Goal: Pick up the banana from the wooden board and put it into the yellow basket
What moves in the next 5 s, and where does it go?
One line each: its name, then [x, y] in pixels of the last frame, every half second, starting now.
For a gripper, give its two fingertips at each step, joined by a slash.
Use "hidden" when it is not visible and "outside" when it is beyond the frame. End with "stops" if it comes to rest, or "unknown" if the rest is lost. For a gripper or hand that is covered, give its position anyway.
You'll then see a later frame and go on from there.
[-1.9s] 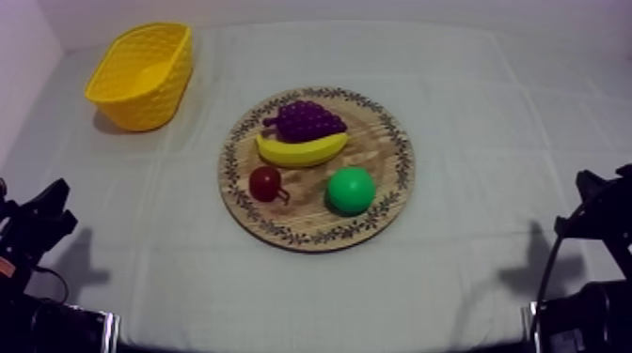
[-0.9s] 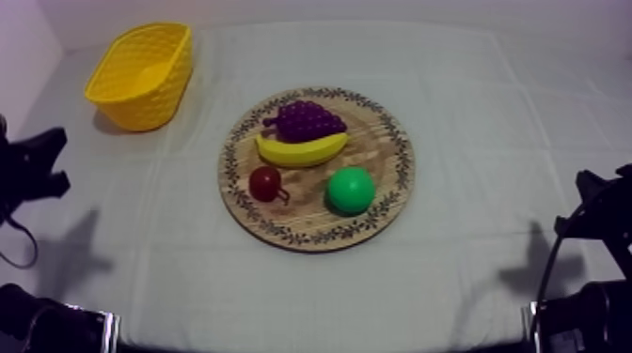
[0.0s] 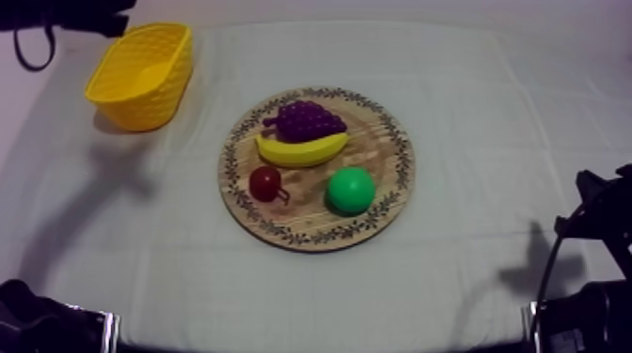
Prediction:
robot's left gripper: [131, 2]/[131, 2] [192, 14]/[192, 14] [237, 64]/[237, 64] [276, 98]/[276, 99] [274, 122]/[274, 122] [270, 109]/[270, 109] [261, 109]/[267, 121] [256, 98]/[274, 133] [260, 115]/[278, 161] [278, 126]/[296, 173] [283, 131]/[302, 174]

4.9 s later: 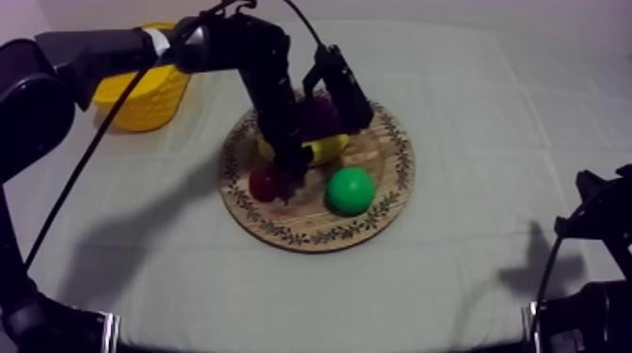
yellow banana: [303, 152] [308, 149] [299, 143] [287, 138] [282, 128] [280, 99] [191, 11] [115, 13] [114, 34] [126, 53] [136, 63]
purple grape bunch: [316, 119] [319, 120] [316, 113] [311, 104] [313, 105] [323, 117] stops
robot's left gripper: [283, 130]/[302, 175] [281, 133]/[300, 171] [281, 136]/[295, 165] [285, 142]/[293, 159] [282, 139]/[290, 156] [280, 104]/[289, 121] [203, 5]/[217, 19] [119, 15]/[133, 23] [118, 38]/[131, 45] [130, 63]/[142, 70] [143, 75]/[154, 82]

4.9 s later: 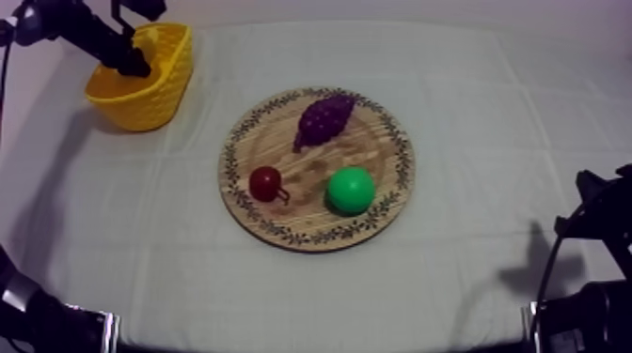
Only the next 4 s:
yellow banana: [135, 62] [141, 72] [143, 79] stops
robot's left gripper: [141, 73]/[153, 80] [143, 80]/[162, 91] [138, 68]/[153, 77] [120, 52]/[123, 54] [75, 59]/[77, 60] [68, 77]/[69, 78] [76, 158]/[76, 158] [64, 177]/[64, 177] [61, 188]/[61, 188]

